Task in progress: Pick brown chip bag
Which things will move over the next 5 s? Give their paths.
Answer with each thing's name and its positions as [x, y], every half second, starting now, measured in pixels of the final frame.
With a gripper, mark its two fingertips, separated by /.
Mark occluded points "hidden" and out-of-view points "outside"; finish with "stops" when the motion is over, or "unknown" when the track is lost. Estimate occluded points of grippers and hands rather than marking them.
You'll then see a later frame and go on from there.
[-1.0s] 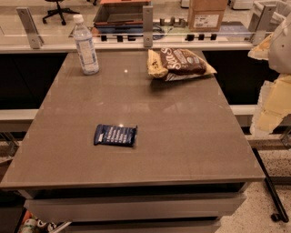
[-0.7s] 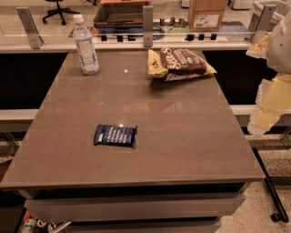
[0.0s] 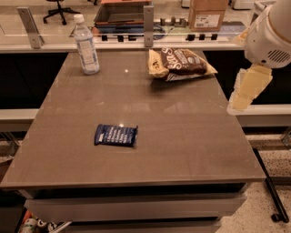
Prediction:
robot gripper with yellow fingers: [233, 111]/[233, 41] [218, 96]/[224, 31] [203, 85]/[212, 25] [193, 83]/[202, 29] [192, 84]/[201, 31] [188, 81]/[197, 33] [183, 81]/[192, 36] [179, 79]/[185, 45] [176, 76]/[182, 51] [176, 72]/[182, 52] [176, 71]/[181, 52]

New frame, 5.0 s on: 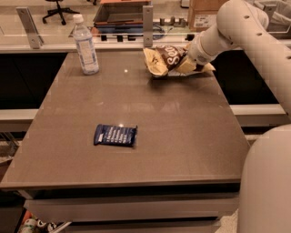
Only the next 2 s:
brown chip bag: [176, 61] [172, 56] [167, 46] [163, 34] [161, 22]
robot gripper with yellow fingers: [176, 71]/[181, 52] [174, 65]/[179, 46] [172, 53]/[176, 34] [170, 42]/[174, 21] [169, 30]/[173, 8]

